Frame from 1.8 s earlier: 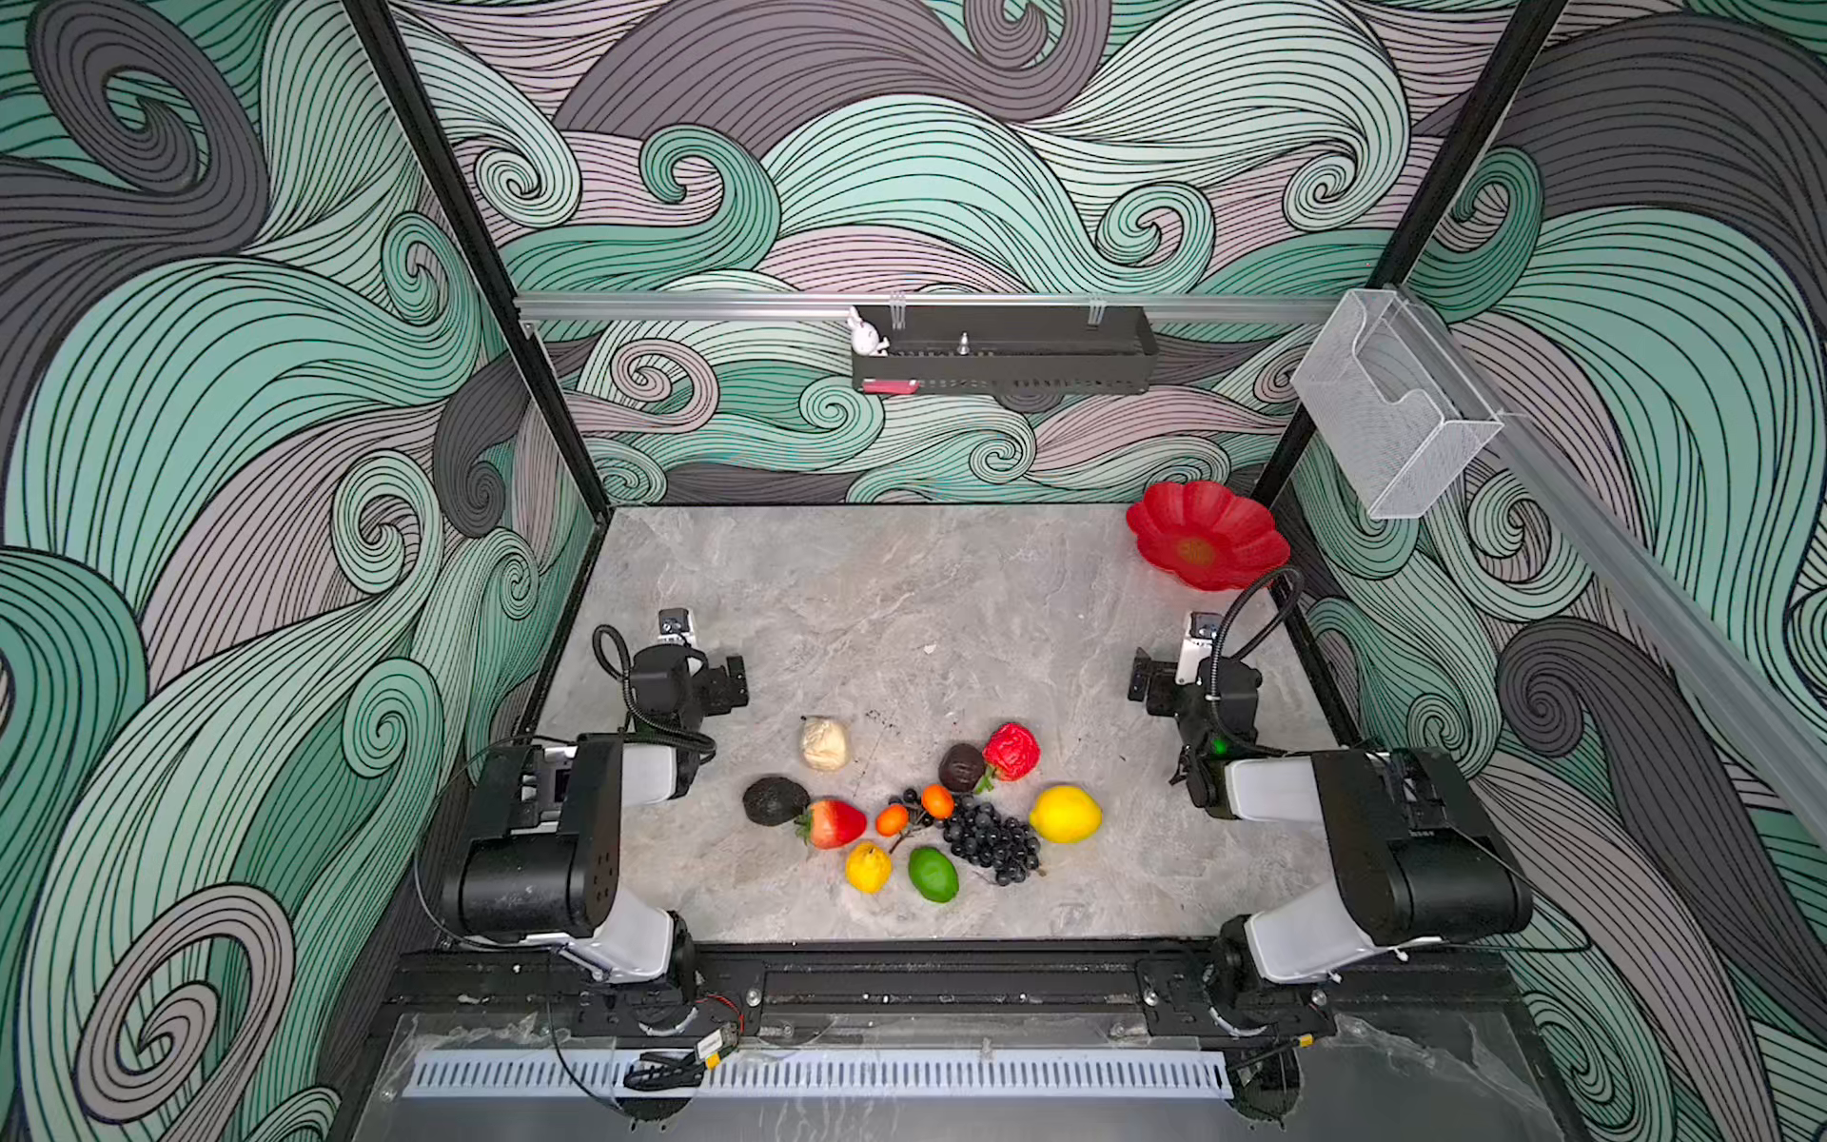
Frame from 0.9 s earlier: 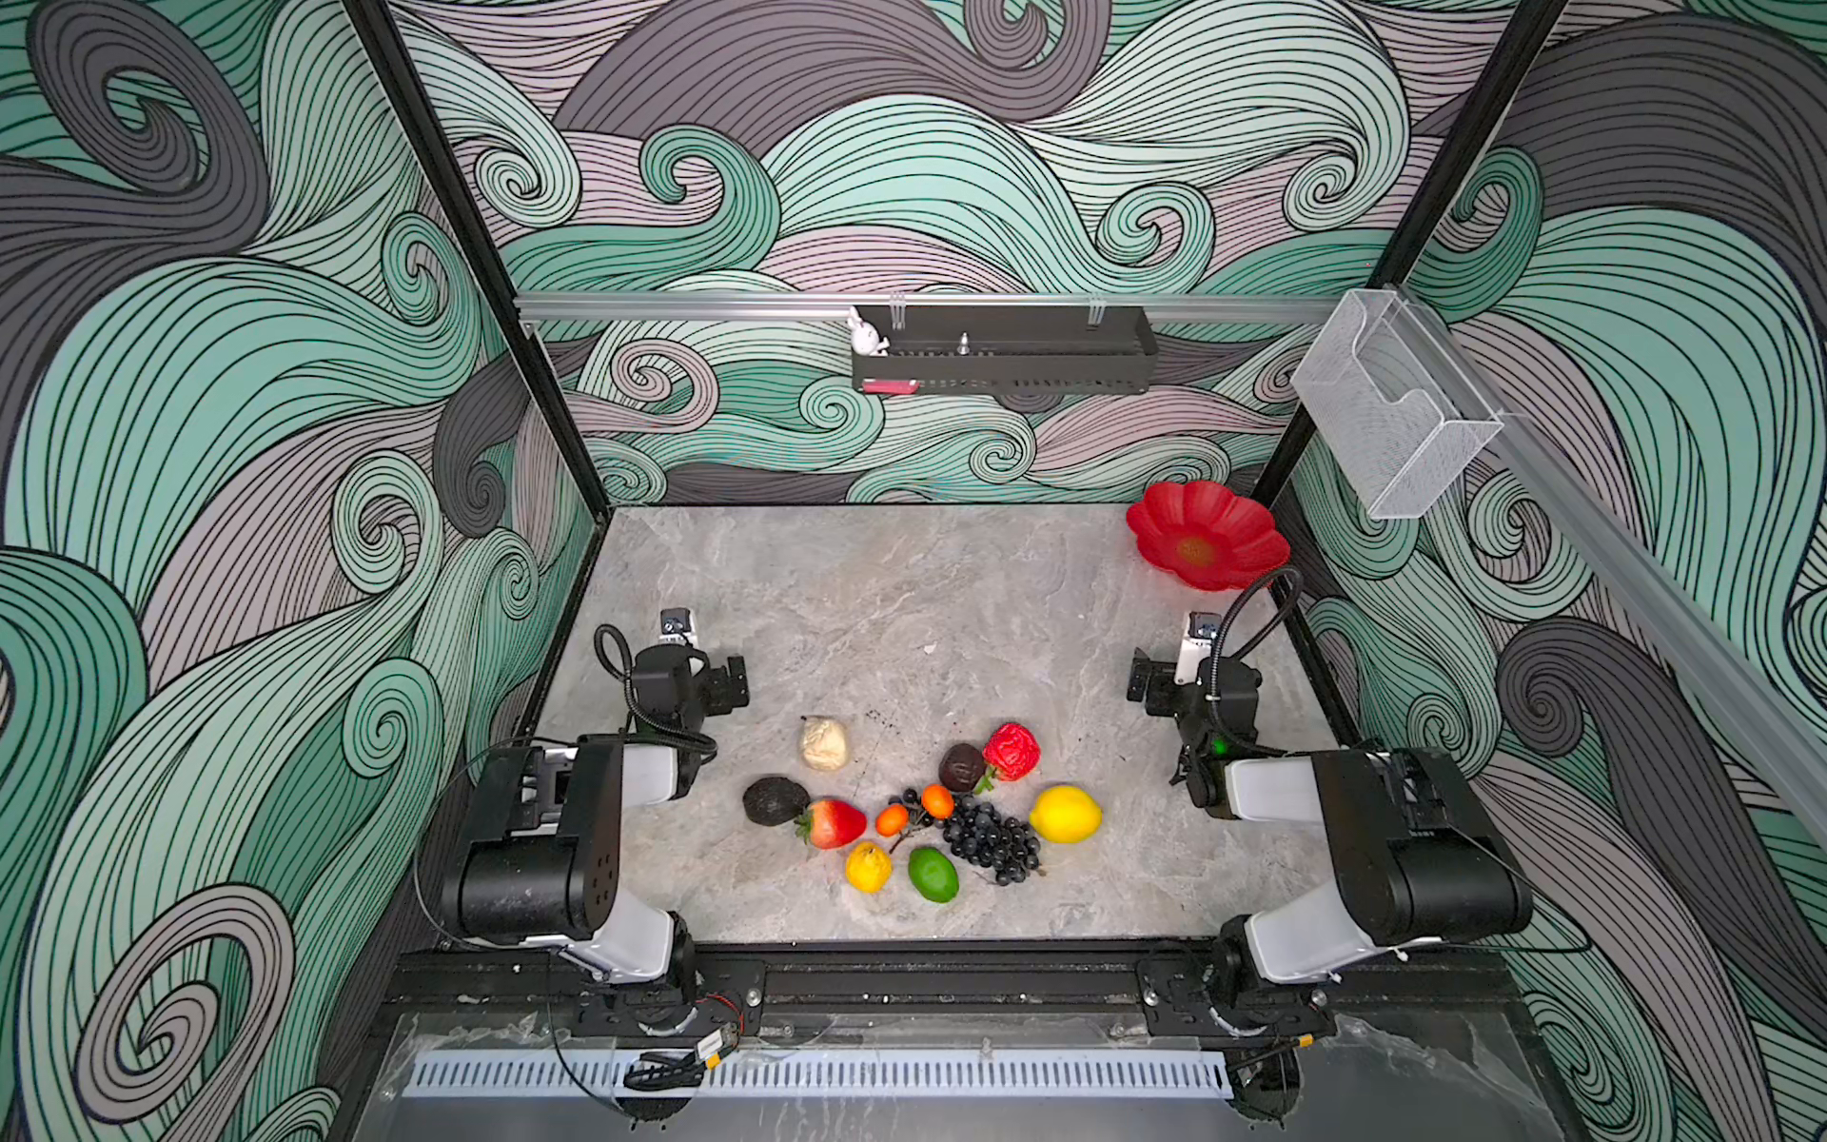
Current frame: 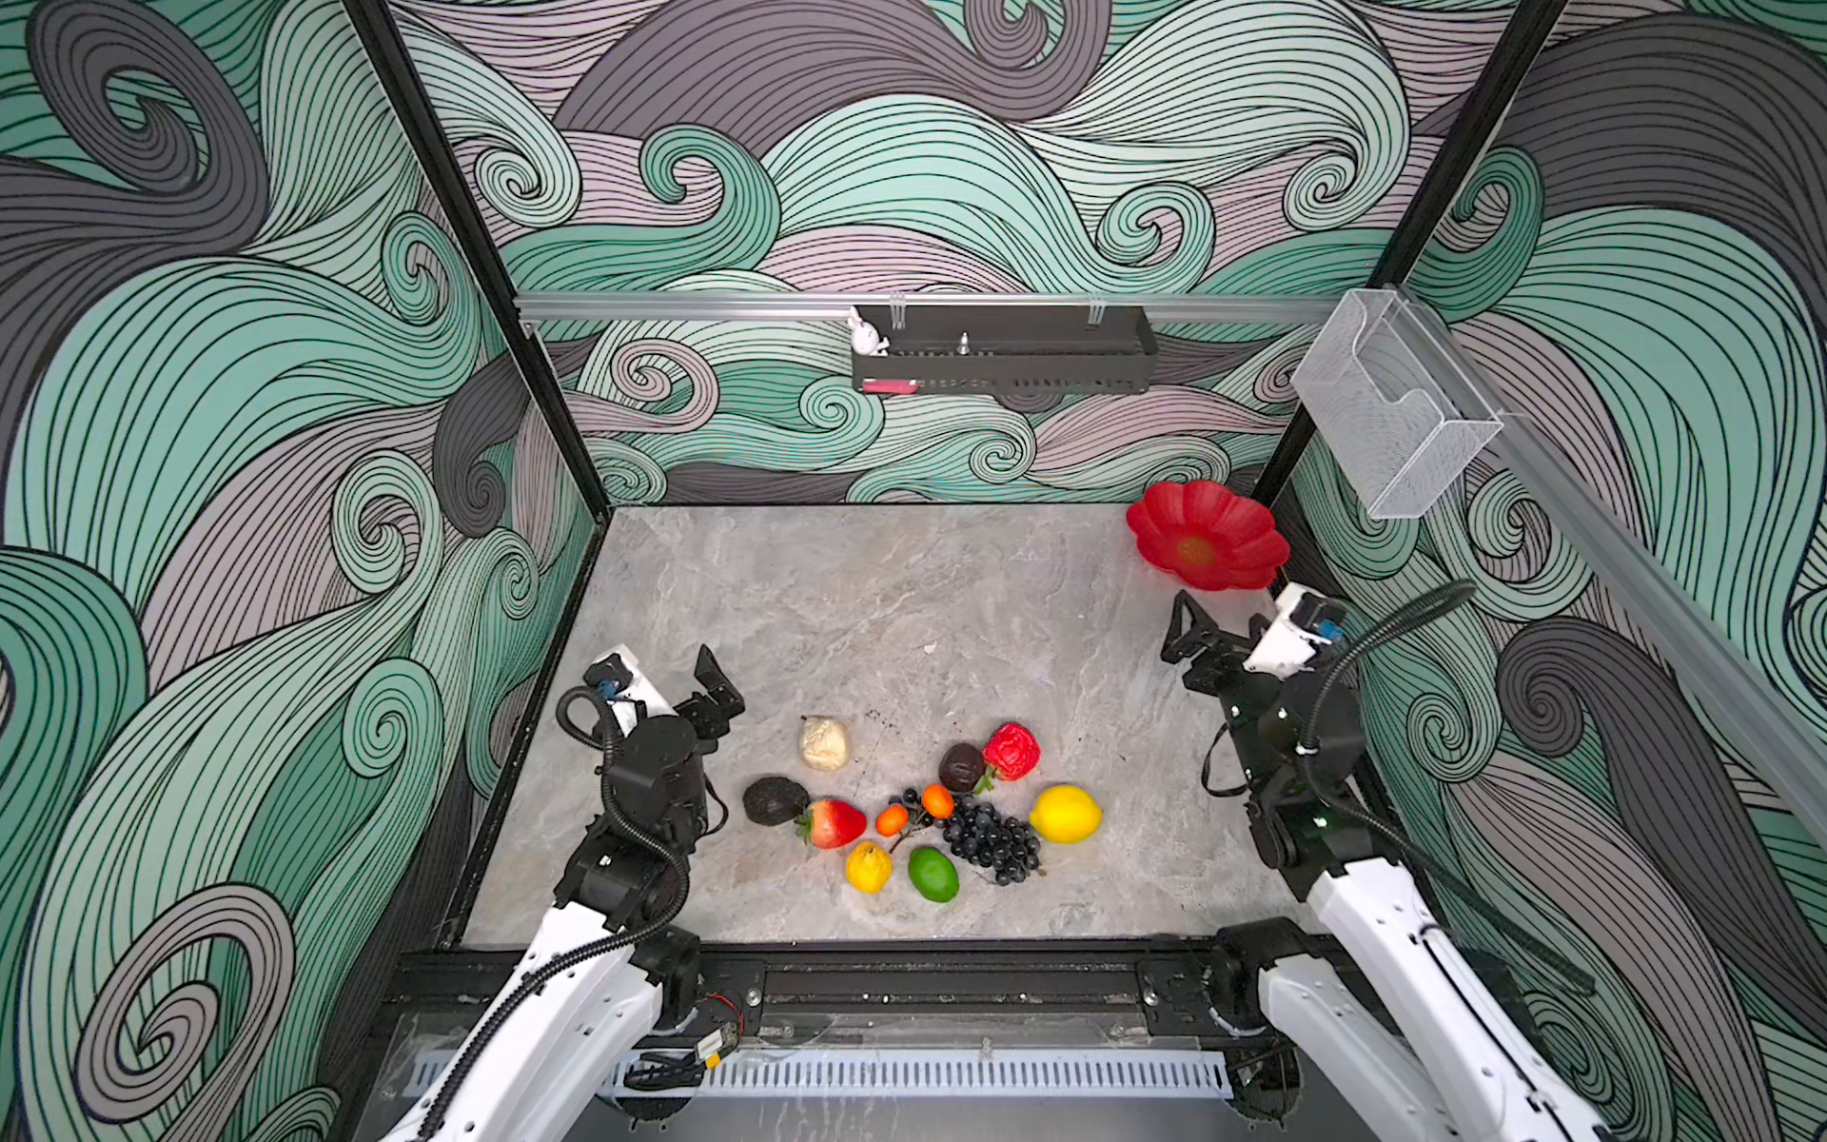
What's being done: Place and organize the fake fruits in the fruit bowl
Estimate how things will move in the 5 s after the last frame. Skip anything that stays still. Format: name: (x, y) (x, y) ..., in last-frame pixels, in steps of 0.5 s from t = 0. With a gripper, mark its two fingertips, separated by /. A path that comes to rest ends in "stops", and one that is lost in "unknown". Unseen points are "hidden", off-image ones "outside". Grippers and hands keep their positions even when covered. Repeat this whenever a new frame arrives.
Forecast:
red flower-shaped bowl: (1207, 534) (1207, 534) (1207, 534) (1205, 531) (1202, 528) (1173, 526) (1128, 551) (1042, 593) (969, 632) (931, 659) (928, 665)
robot's left gripper: (634, 688)/(706, 651) (700, 691)/(774, 670) (703, 694)/(778, 679) (693, 692)/(768, 674) (694, 695)/(770, 677) (695, 696)/(771, 678) (696, 697)/(771, 679) (694, 697)/(769, 679) (693, 700)/(768, 682) (694, 700)/(769, 681) (720, 680)/(795, 663)
robot's right gripper: (1181, 594)/(1250, 616) (1192, 589)/(1248, 636) (1197, 594)/(1229, 643) (1192, 573)/(1212, 610) (1196, 571)/(1210, 596) (1196, 583)/(1202, 593) (1189, 593)/(1190, 596) (1105, 629)/(1106, 631) (1035, 640)/(1036, 641) (1008, 656)/(1011, 657) (1021, 626)/(1055, 639)

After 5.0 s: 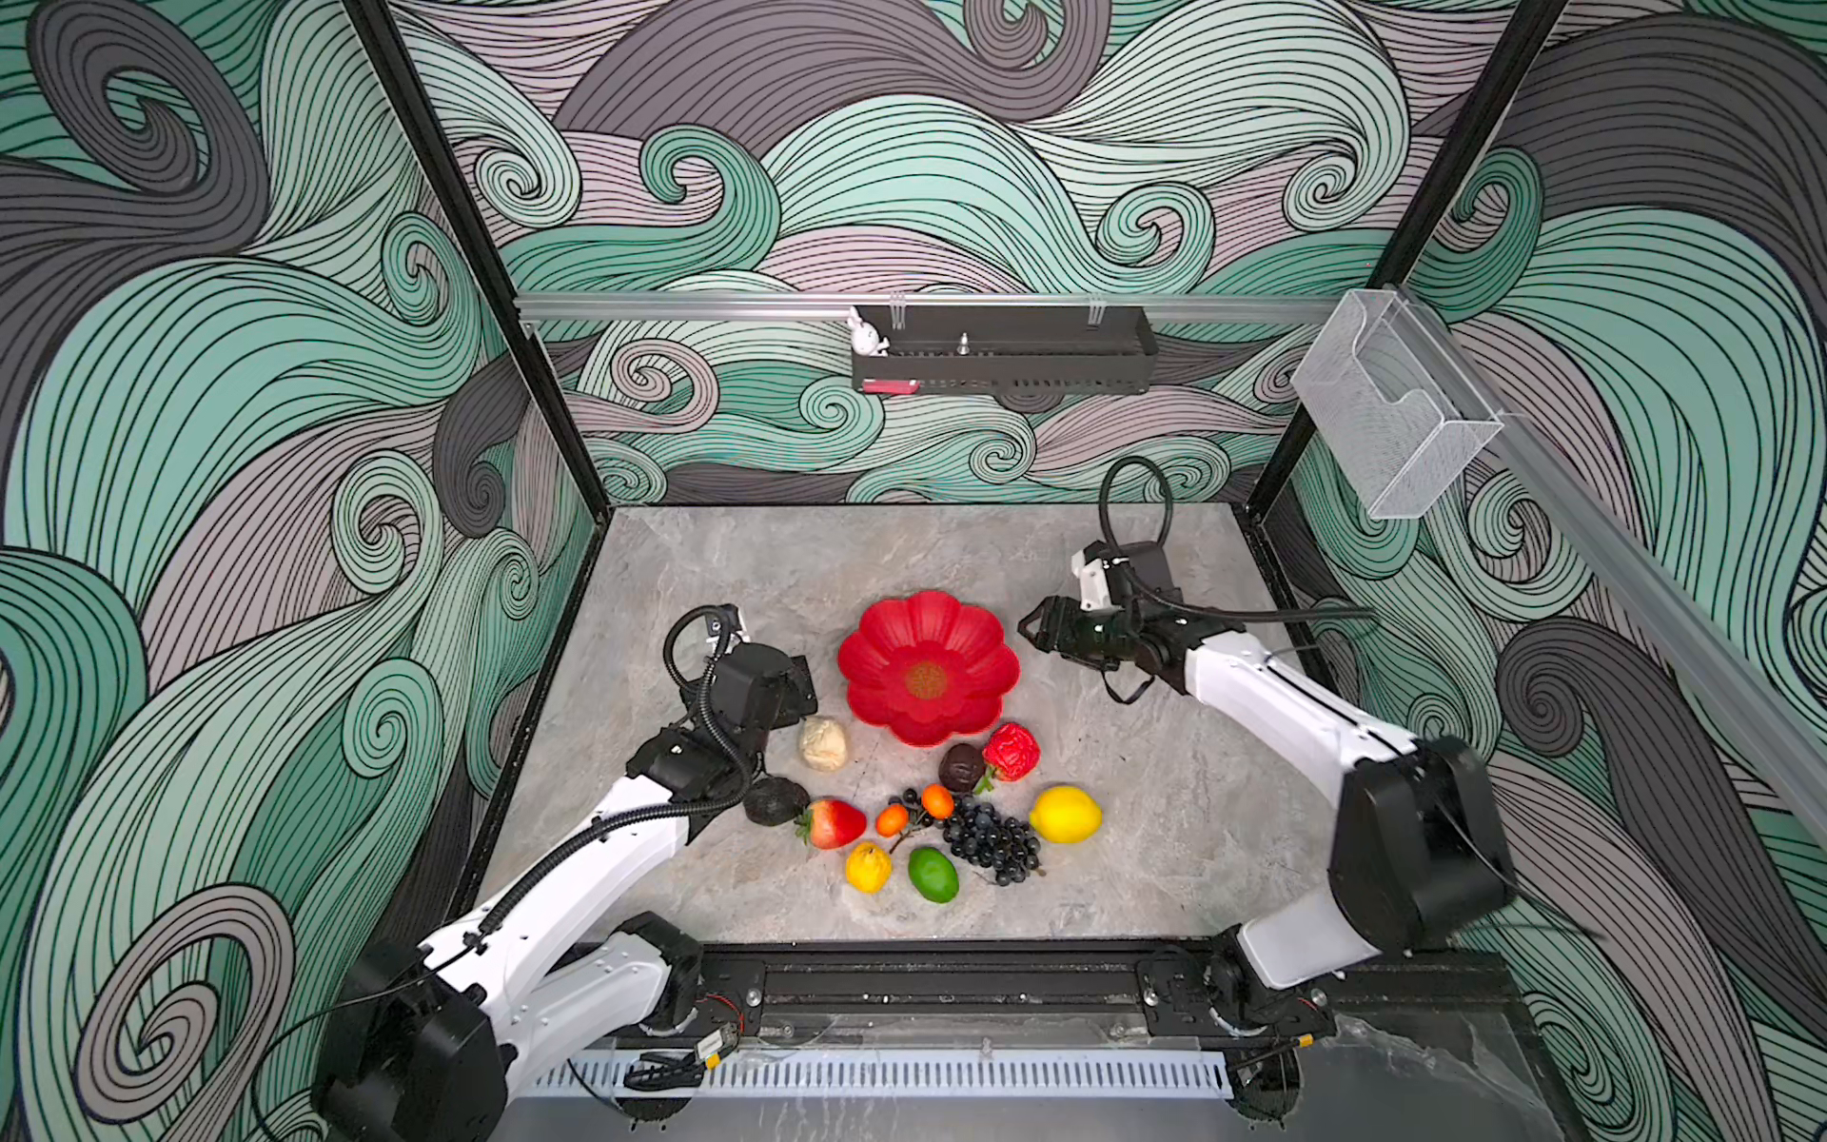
cream-colored pear: (822, 742) (822, 742) (822, 742) (822, 742) (827, 742) (821, 710) (864, 695) (911, 722) (940, 749) (945, 751) (947, 733)
robot's left gripper: (720, 680)/(795, 663) (753, 727)/(825, 709) (769, 755)/(840, 743) (792, 757)/(852, 749) (805, 753)/(847, 748) (782, 723)/(825, 716) (853, 702)/(888, 709) (912, 730)/(942, 758) (929, 736)/(959, 770) (933, 737)/(962, 773) (897, 716)/(952, 763)
robot's right gripper: (1021, 626)/(1055, 639) (1081, 690)/(1129, 709) (1071, 732)/(1123, 754) (1054, 731)/(1107, 752) (1038, 721)/(1091, 739) (1018, 704)/(1071, 722) (949, 680)/(996, 696) (928, 705)/(974, 716) (931, 732)/(977, 740) (930, 742)/(962, 747) (947, 722)/(978, 724)

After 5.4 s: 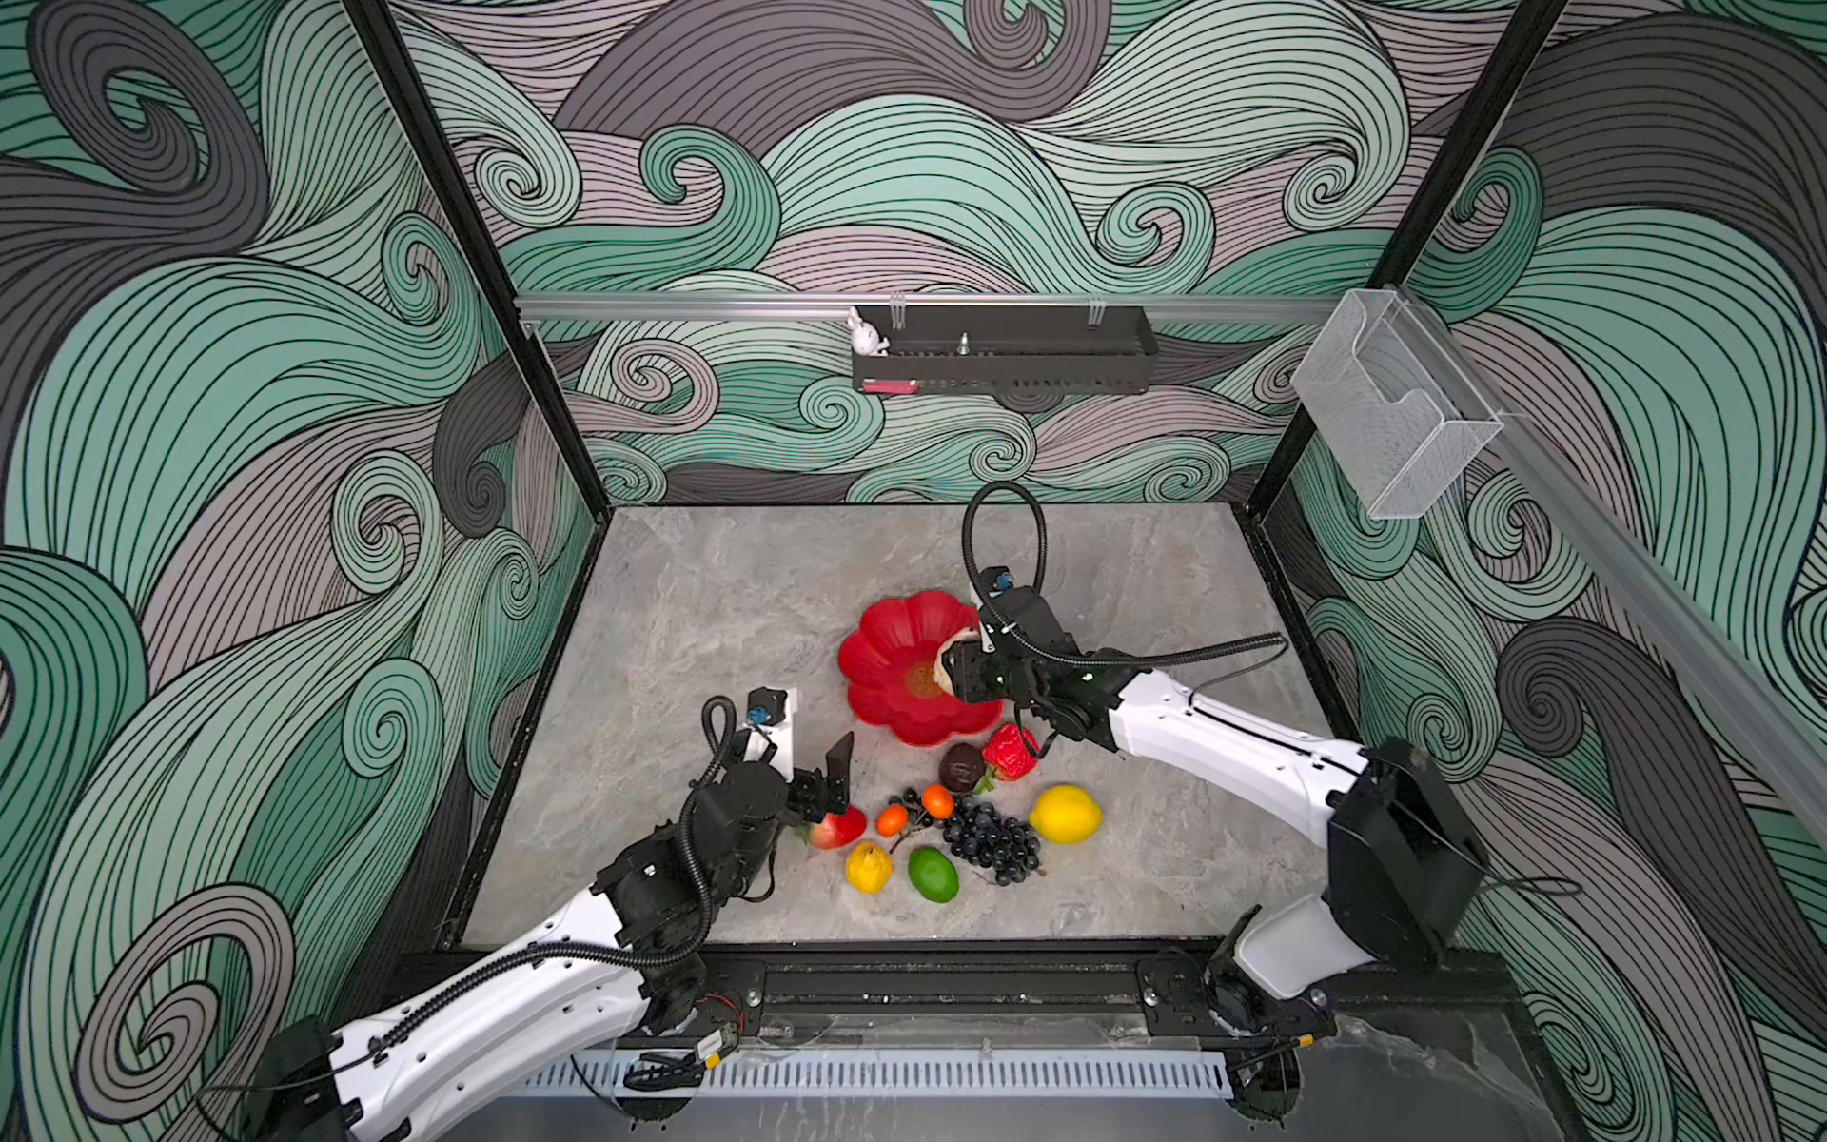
robot's left gripper: (779, 723)/(849, 735) (769, 748)/(841, 764) (776, 743)/(845, 763) (775, 741)/(845, 761) (775, 741)/(845, 760) (778, 743)/(847, 762) (782, 749)/(851, 770) (783, 750)/(851, 772) (786, 750)/(854, 772) (858, 676)/(923, 703) (920, 641)/(976, 676)
robot's right gripper: (945, 658)/(979, 654) (932, 654)/(963, 647) (917, 660)/(947, 651) (907, 666)/(946, 653) (907, 667)/(948, 653) (913, 647)/(963, 637) (917, 656)/(964, 640) (911, 663)/(956, 644) (922, 653)/(958, 645) (954, 604)/(984, 623) (958, 622)/(974, 654)

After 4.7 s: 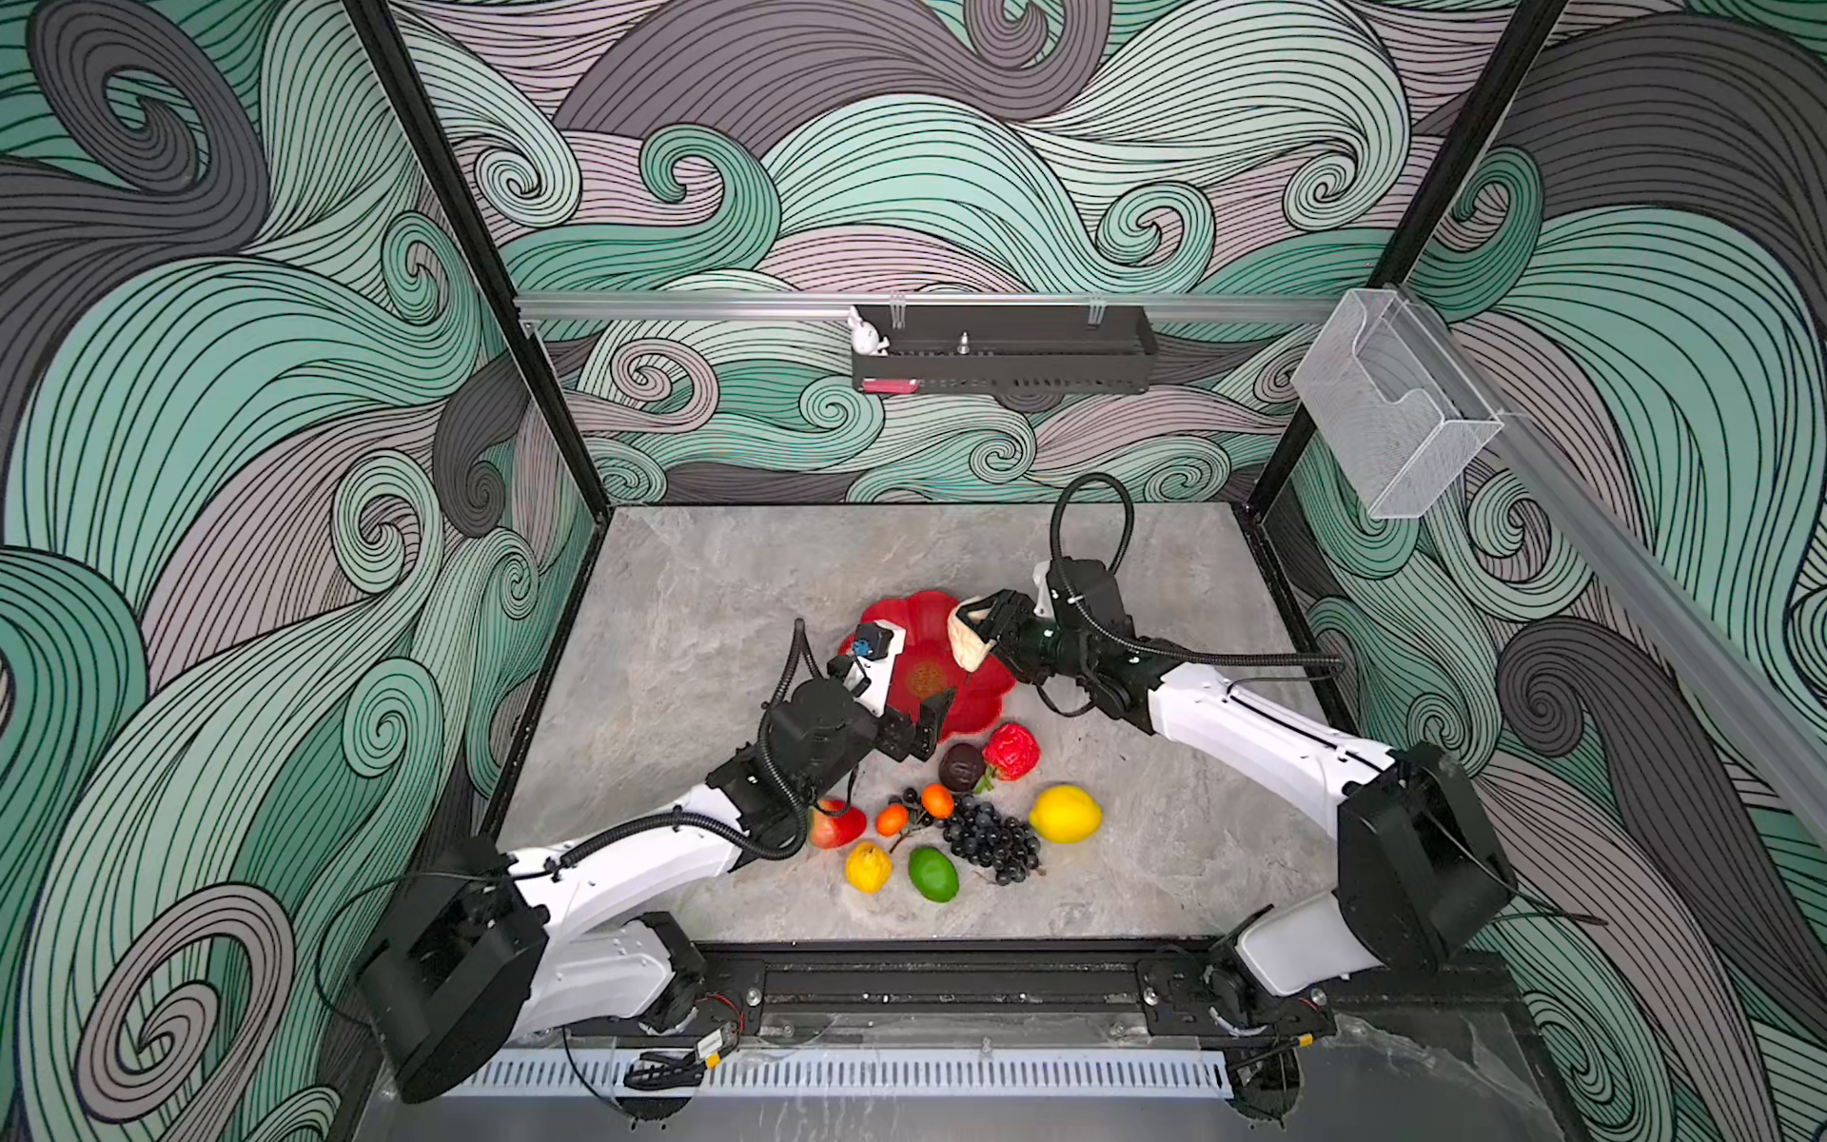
cream-colored pear: (971, 637) (959, 645) (955, 646) (951, 647) (948, 642) (951, 620) (934, 655) (915, 658) (906, 673) (903, 697) (904, 700)
robot's left gripper: (888, 656)/(952, 689) (923, 642)/(979, 675) (923, 632)/(972, 658) (927, 632)/(975, 658) (937, 634)/(975, 655) (922, 622)/(961, 644) (918, 651)/(949, 676) (899, 651)/(931, 676) (892, 673)/(925, 696) (887, 703)/(922, 723) (891, 703)/(935, 726)
robot's right gripper: (961, 613)/(983, 639) (955, 617)/(967, 650) (945, 625)/(955, 659) (945, 620)/(953, 655) (951, 621)/(962, 663) (1044, 636)/(1081, 675) (1073, 718)/(1125, 746) (1070, 721)/(1124, 749) (1066, 725)/(1120, 753) stops

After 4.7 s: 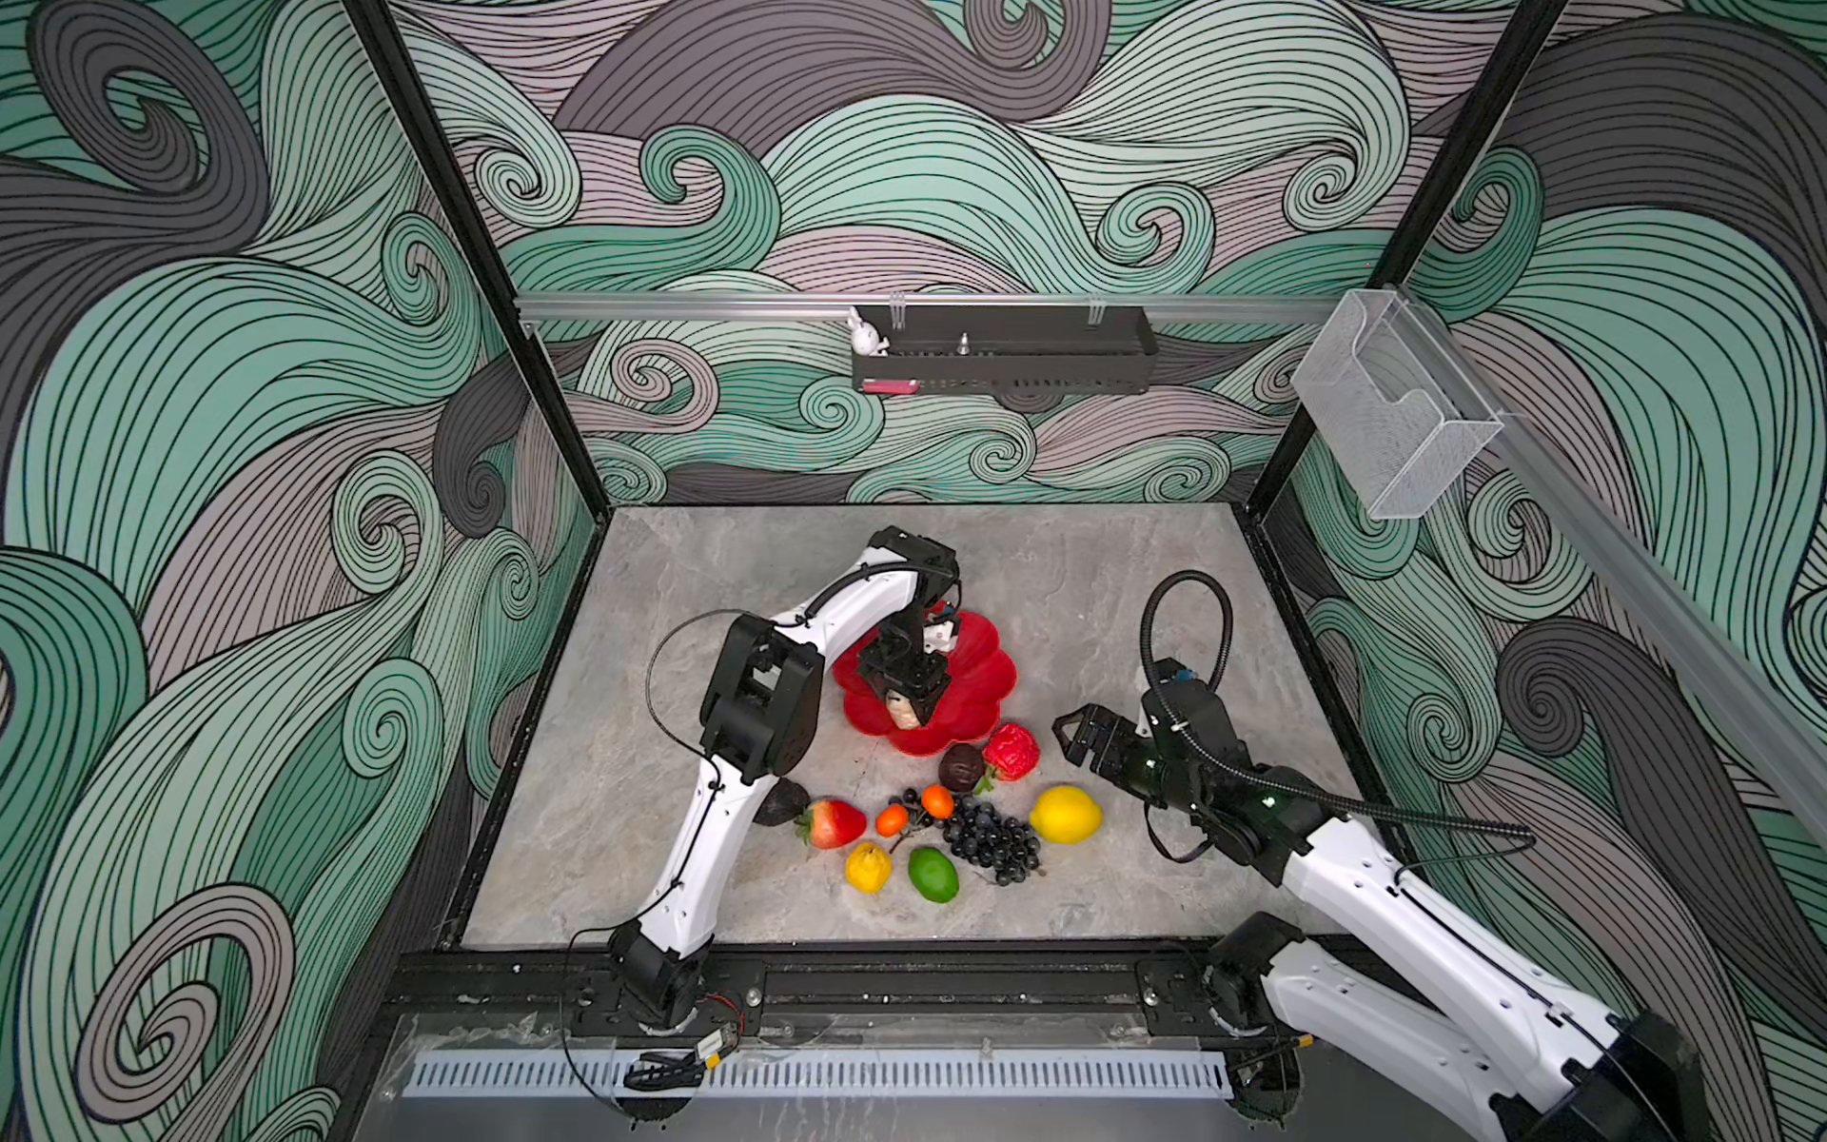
robot's left gripper: (887, 703)/(926, 724) (891, 701)/(937, 725) (887, 697)/(942, 723) (891, 677)/(947, 704) (883, 686)/(938, 709) (879, 690)/(938, 704) (862, 703)/(926, 714) (835, 710)/(899, 726) (841, 694)/(903, 711) stops
robot's right gripper: (1056, 725)/(1109, 754) (1054, 723)/(1107, 753) (1054, 722)/(1107, 752) (1054, 723)/(1108, 752) (1055, 724)/(1109, 752) (1055, 724)/(1109, 752) (1028, 732)/(1086, 751) (994, 738)/(1052, 746) (992, 745)/(1047, 754) (1005, 732)/(1057, 745) (1008, 736)/(1053, 749)

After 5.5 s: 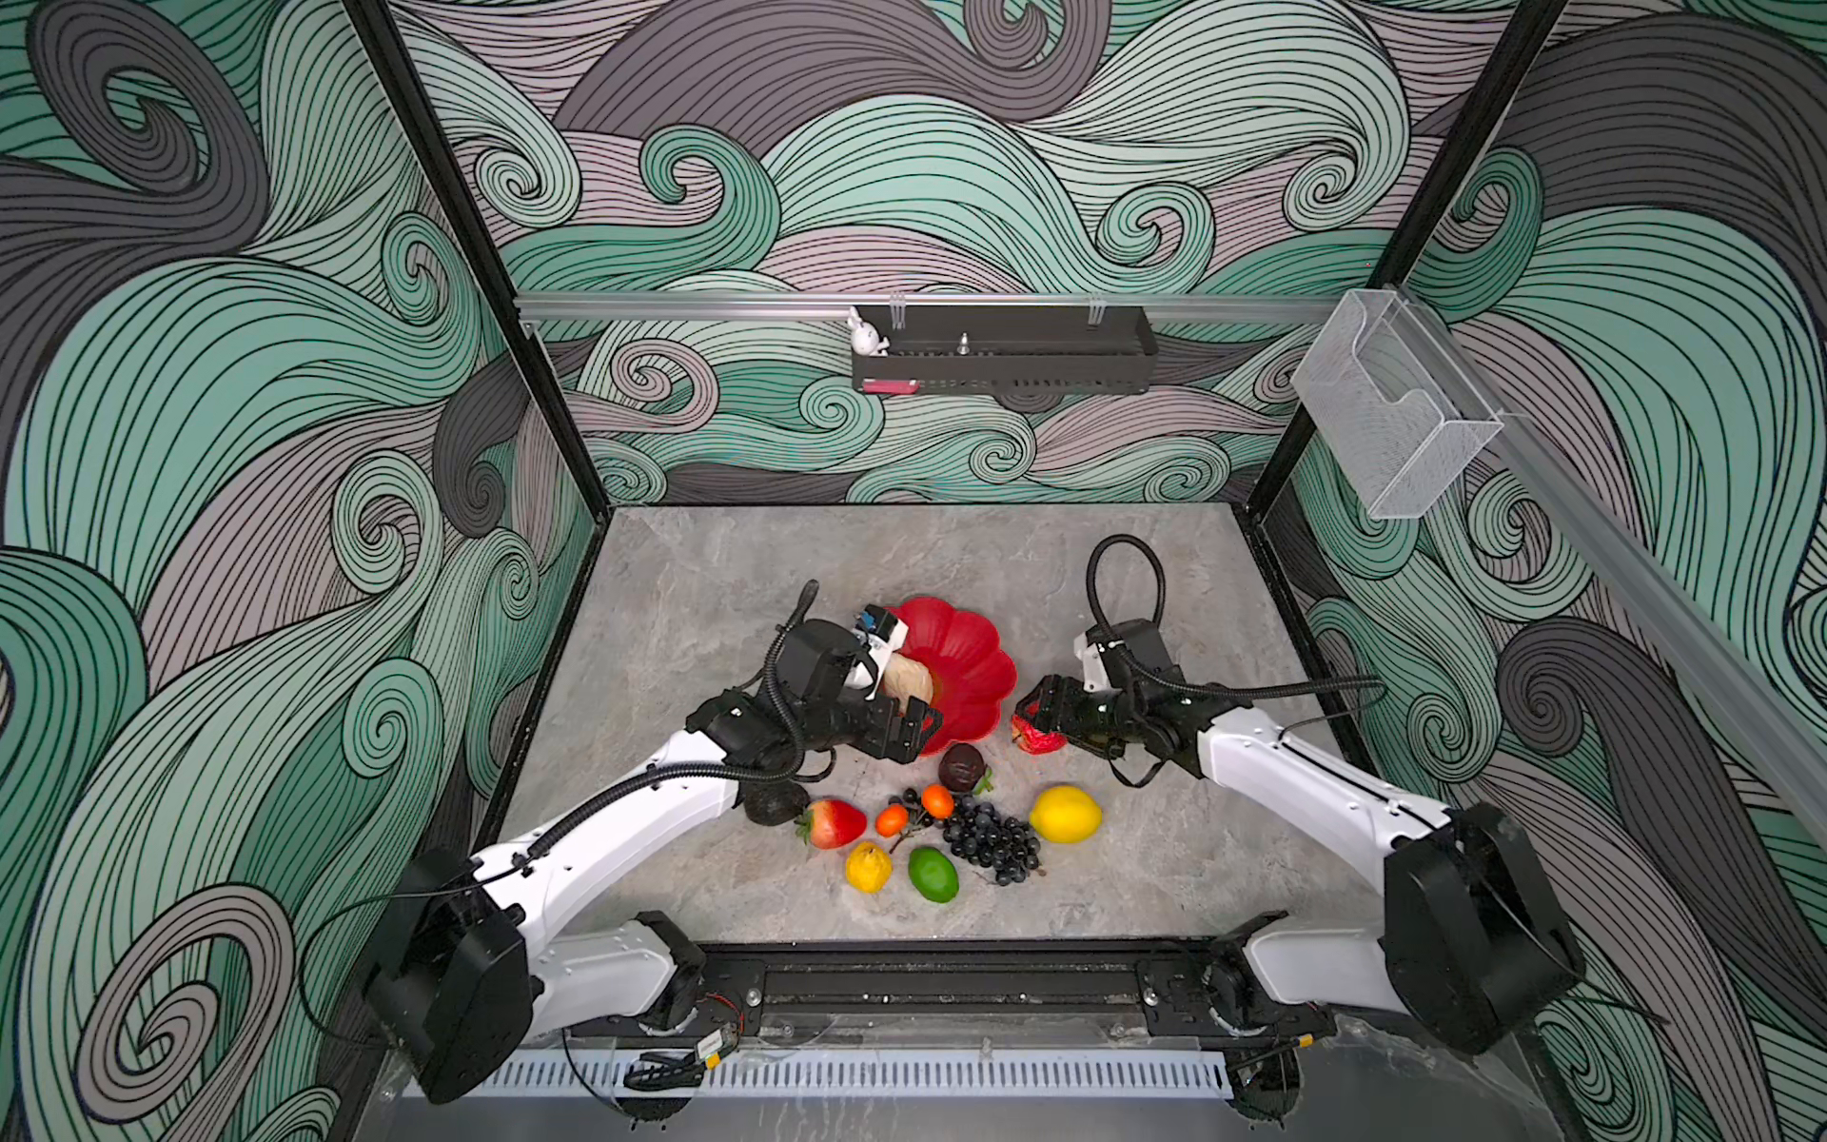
bright red strawberry: (1039, 728) (1020, 700) (1007, 679) (1005, 677) (1005, 677) (1004, 677) (1001, 676) (982, 665) hidden hidden hidden
robot's left gripper: (883, 696)/(940, 720) (955, 673)/(1008, 715) (974, 663)/(1024, 706) (984, 666)/(1022, 700) (989, 670)/(1023, 701) (988, 670)/(1029, 710) (991, 676)/(1022, 706) (958, 649)/(995, 674) (932, 603)/(970, 618) (922, 617)/(959, 631) (902, 632)/(938, 646)
robot's right gripper: (1019, 709)/(1060, 728) (1009, 668)/(1036, 697) (995, 659)/(1016, 690) (994, 662)/(1014, 693) (996, 664)/(1015, 694) (993, 664)/(1012, 693) (991, 662)/(1012, 694) (1048, 655)/(1086, 692) (1059, 688)/(1103, 722) (1058, 703)/(1104, 736) (1057, 707)/(1103, 739)

